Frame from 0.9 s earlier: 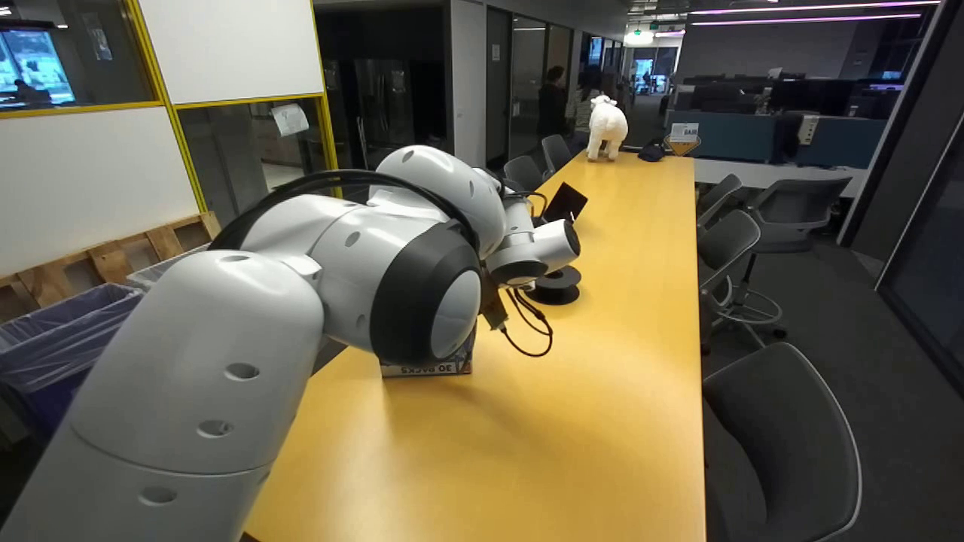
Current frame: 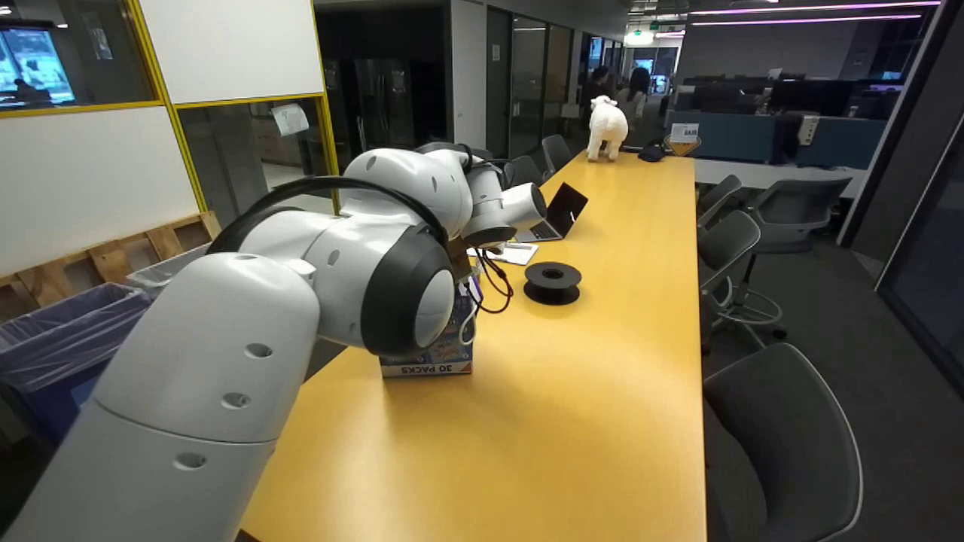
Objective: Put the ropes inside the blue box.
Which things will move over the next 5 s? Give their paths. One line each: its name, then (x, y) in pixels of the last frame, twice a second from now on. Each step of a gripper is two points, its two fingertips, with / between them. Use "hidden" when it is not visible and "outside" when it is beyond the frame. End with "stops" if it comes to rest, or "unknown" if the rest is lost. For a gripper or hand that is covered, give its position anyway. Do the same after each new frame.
white rope: (468, 312) (468, 312) (468, 312) (468, 313) (467, 318) hidden hidden hidden hidden (470, 265) (465, 266)
gripper: (430, 269)/(414, 237) (454, 293)/(429, 269) (485, 311)/(453, 295) (472, 327)/(440, 310) (463, 336)/(436, 312) (466, 330)/(449, 303) (456, 320)/(451, 309) (455, 305)/(455, 304) (464, 269)/(464, 268) (433, 228)/(432, 227) (395, 238)/(390, 230)

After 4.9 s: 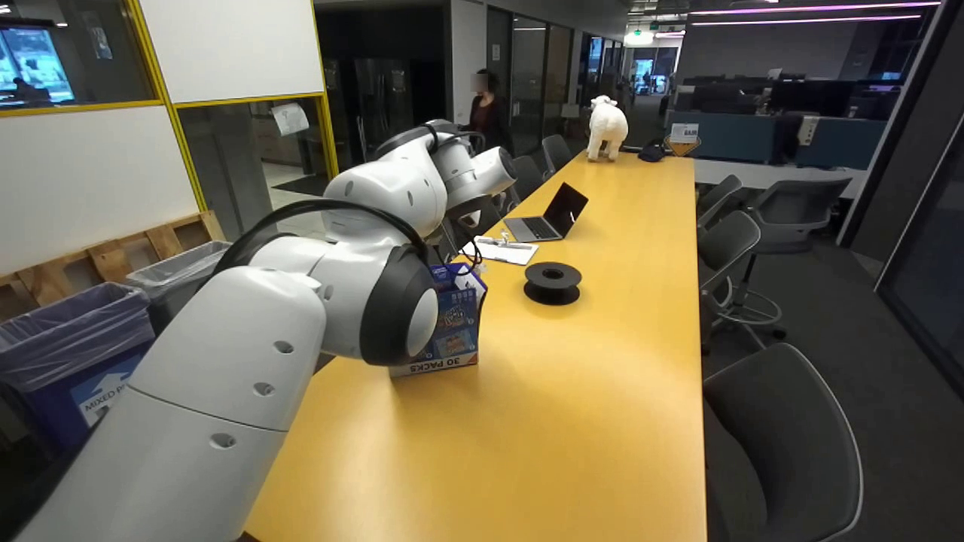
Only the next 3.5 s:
gripper: (398, 231)/(396, 227) (406, 264)/(393, 244) (420, 304)/(391, 282) (474, 300)/(433, 289) (522, 294)/(475, 291) (537, 320)/(486, 315) (556, 358)/(500, 349) (537, 458)/(472, 439)

